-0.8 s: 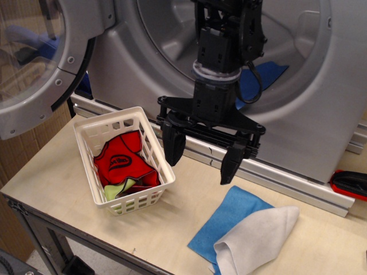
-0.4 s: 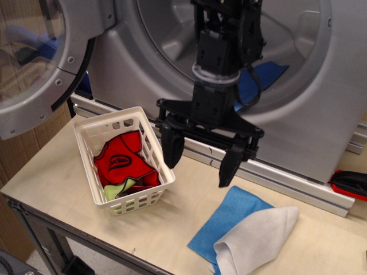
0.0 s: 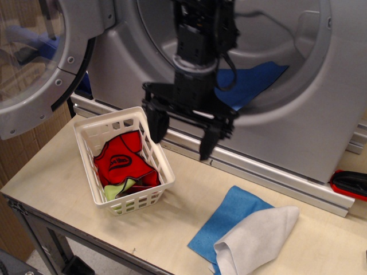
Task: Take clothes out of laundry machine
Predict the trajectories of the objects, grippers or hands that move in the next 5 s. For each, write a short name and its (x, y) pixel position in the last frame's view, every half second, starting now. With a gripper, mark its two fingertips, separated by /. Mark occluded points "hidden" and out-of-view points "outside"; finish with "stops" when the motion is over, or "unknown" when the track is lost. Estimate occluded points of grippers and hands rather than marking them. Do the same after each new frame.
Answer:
dark blue cloth: (239, 84) (239, 84) (239, 84) (239, 84) (236, 82) (234, 83) (222, 91) (198, 107) (160, 131) (127, 147) (123, 148)
black robot gripper: (156, 142)/(204, 160) (181, 108)/(222, 129) (200, 85)/(237, 106) (211, 78)/(246, 95) (214, 77)/(247, 91) (212, 83)/(231, 91) (200, 92)/(211, 96) (173, 105)/(183, 109) (135, 129)/(144, 132) (105, 147)/(115, 149) (107, 150)/(116, 151)

